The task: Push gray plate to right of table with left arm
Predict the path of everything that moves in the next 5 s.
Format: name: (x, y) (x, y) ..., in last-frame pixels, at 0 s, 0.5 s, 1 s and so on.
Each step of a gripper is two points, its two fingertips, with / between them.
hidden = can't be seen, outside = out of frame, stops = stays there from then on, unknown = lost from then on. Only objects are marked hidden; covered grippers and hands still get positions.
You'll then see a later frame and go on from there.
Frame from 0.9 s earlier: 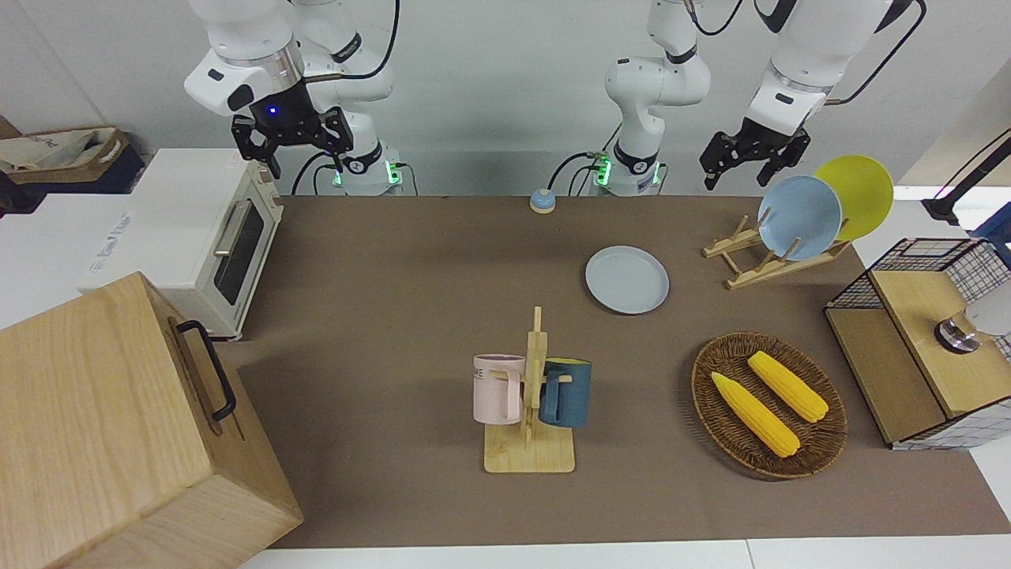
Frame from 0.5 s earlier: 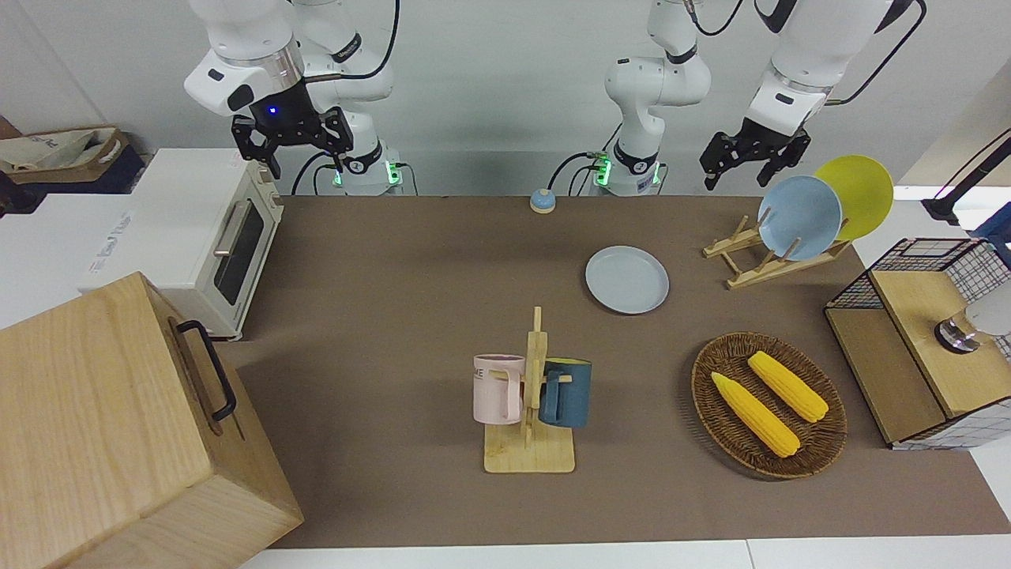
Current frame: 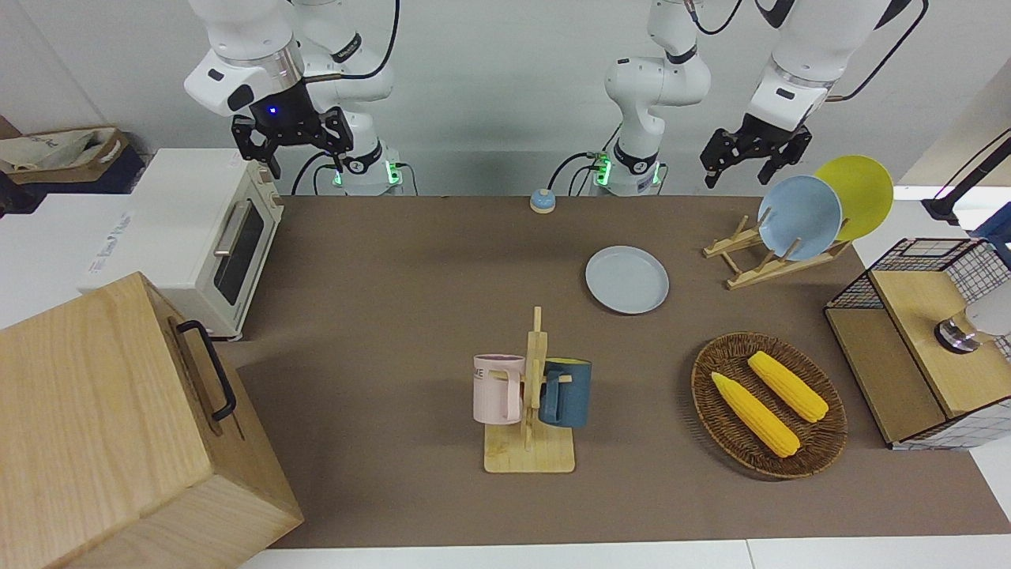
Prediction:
robot's left gripper: (711, 184)/(760, 181) (709, 185)/(757, 181) (710, 194)/(757, 189) (694, 222)/(739, 217) (679, 247)/(720, 242) (655, 264)/(693, 259) (643, 269)/(680, 264) (641, 275)/(676, 271) (656, 278)/(662, 277) stops

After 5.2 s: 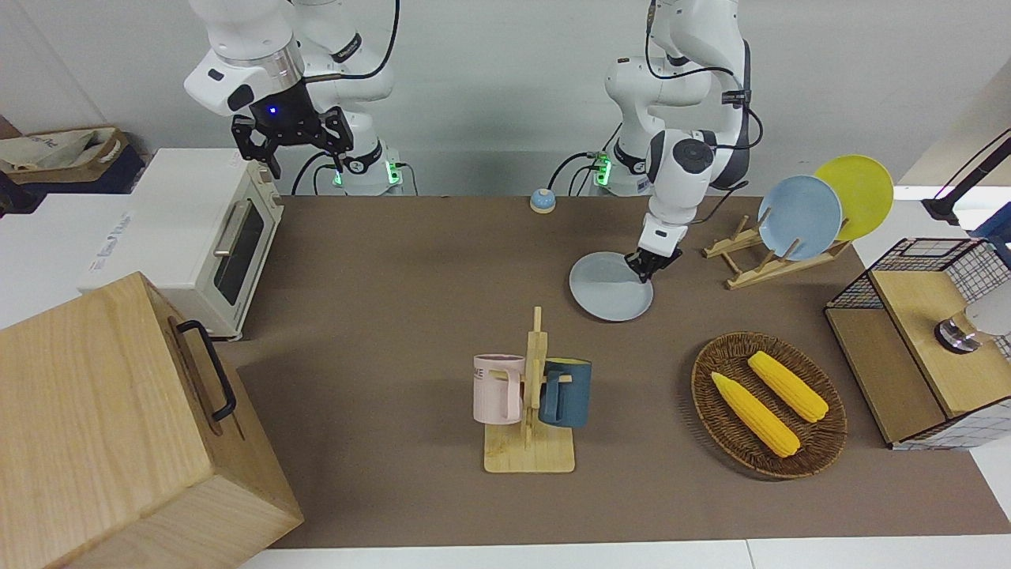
gray plate: (611, 286) (563, 296) (525, 300) (491, 302) (472, 300) (459, 297) stops
robot's left gripper: (644, 280)/(646, 279) (596, 285)/(597, 284) (555, 286)/(556, 285) (518, 284)/(519, 283) (506, 280)/(507, 279) (491, 276)/(493, 275) (484, 272)/(486, 271) (477, 279)/(498, 266) (487, 267)/(522, 249) (556, 228)/(597, 213) (630, 201)/(674, 189)

